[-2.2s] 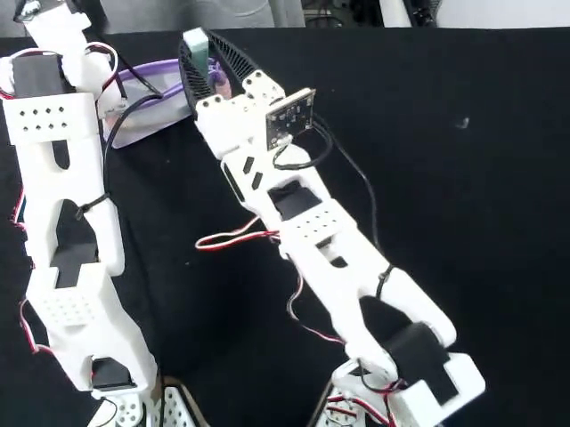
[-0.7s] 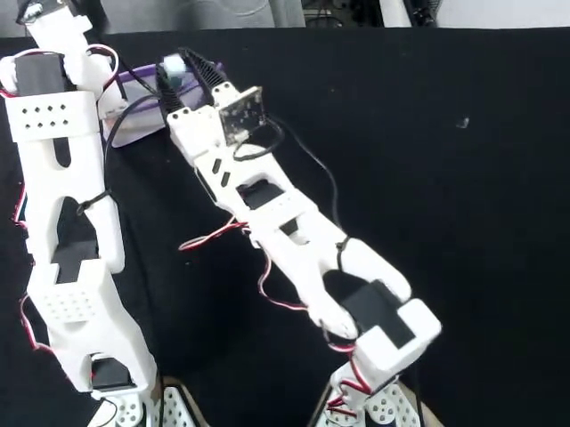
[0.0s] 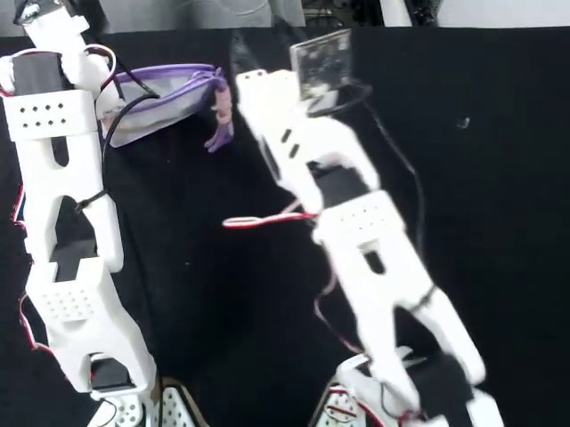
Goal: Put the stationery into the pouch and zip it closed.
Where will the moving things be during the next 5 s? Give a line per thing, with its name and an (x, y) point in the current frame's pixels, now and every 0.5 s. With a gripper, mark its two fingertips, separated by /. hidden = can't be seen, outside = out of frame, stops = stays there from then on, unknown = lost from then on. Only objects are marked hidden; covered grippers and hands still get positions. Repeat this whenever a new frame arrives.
translucent pouch with purple trim: (160, 101) (160, 101) (160, 102) (159, 103) (159, 103) (157, 99) (158, 102) (160, 114) (243, 149) (242, 158) (246, 150)
teal and white glue stick: hidden hidden hidden hidden hidden hidden hidden hidden hidden (207, 186) (214, 166)
left gripper: (125, 101)/(125, 93) (125, 101)/(125, 93) (124, 102)/(124, 93) (124, 102)/(124, 93) (124, 102)/(124, 93) (123, 101)/(122, 81) (114, 94)/(127, 44) (96, 78)/(126, 9) (82, 73)/(111, 8) (87, 87)/(120, 28) (123, 102)/(170, 66)
right gripper: (235, 32)/(274, 17) (231, 93)/(266, 77) (222, 97)/(251, 84) (214, 101)/(235, 91) (206, 106)/(220, 98) (207, 101)/(216, 95) (209, 89)/(217, 84) (212, 84)/(220, 78) (240, 71)/(249, 67) (234, 77)/(243, 71) (240, 91)/(249, 85)

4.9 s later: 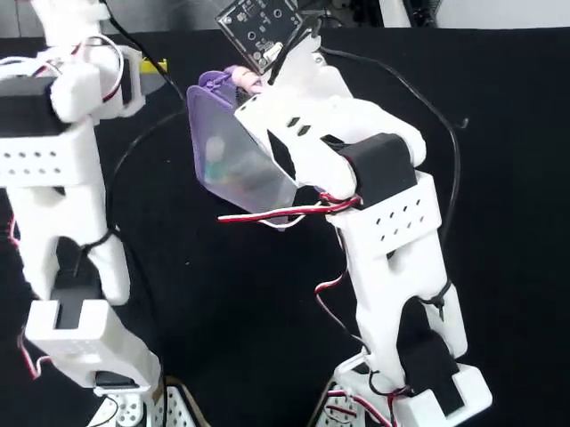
translucent pouch with purple trim: (245, 149) (249, 155) (246, 163) (247, 164) (245, 183) (240, 203) (225, 213) (221, 196) (229, 175) (238, 182) (241, 183)
teal and white glue stick: (214, 165) (216, 167) (208, 191) (208, 189) hidden hidden hidden hidden hidden hidden hidden
left gripper: (120, 102)/(167, 61) (135, 102)/(186, 83) (147, 93)/(205, 92) (145, 147)/(198, 167) (153, 166)/(205, 194) (165, 183)/(216, 218) (190, 191)/(230, 225) (198, 194)/(215, 202) (208, 195)/(217, 205) (218, 208)/(226, 216) (219, 210)/(227, 218)
right gripper: (239, 89)/(248, 84) (247, 97)/(256, 92) (252, 106)/(261, 101) (254, 110)/(263, 105) (259, 145)/(268, 139) (259, 178)/(268, 171) (243, 197)/(251, 191) (255, 190)/(263, 184) (284, 167)/(293, 160) (315, 136)/(322, 129) (353, 107)/(360, 100)

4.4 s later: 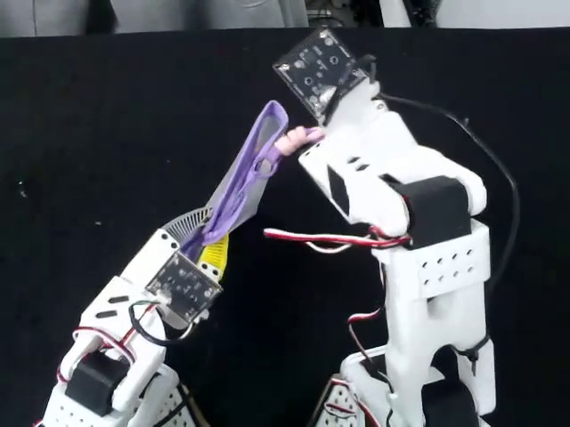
translucent pouch with purple trim: (238, 181) (240, 183) (243, 184) (246, 185) (237, 169) (227, 170) (216, 180) (153, 189) (138, 190) stops
left gripper: (218, 207)/(226, 216) (218, 210)/(227, 218) (219, 212)/(227, 219) (219, 214)/(227, 221) (209, 191)/(227, 196) (202, 186)/(241, 196) (191, 130)/(237, 145) (158, 95)/(206, 106) (117, 142)/(139, 146) (111, 202)/(121, 201) (126, 248)/(137, 247)
right gripper: (307, 142)/(314, 135) (346, 113)/(353, 106) (384, 83)/(391, 77) (422, 53)/(429, 48) (426, 57)/(448, 49) (427, 68)/(457, 56) (427, 73)/(457, 61) (424, 80)/(452, 68) (423, 94)/(449, 83) (417, 140)/(438, 132) (400, 202)/(414, 197)

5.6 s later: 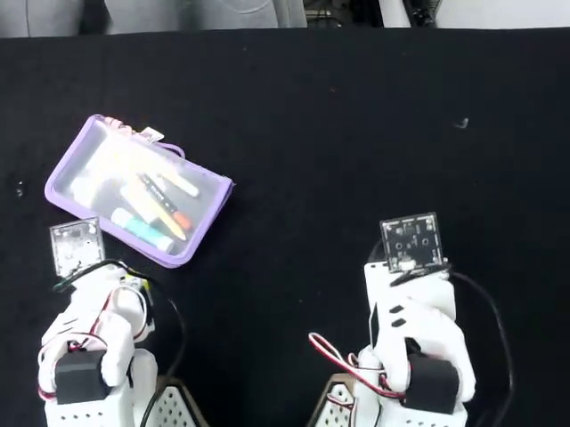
left gripper: (126, 272)/(134, 272) (130, 281)/(139, 281) (133, 286)/(142, 286) stops
right gripper: (379, 244)/(388, 240) (375, 265)/(383, 262) (373, 272)/(381, 270) stops

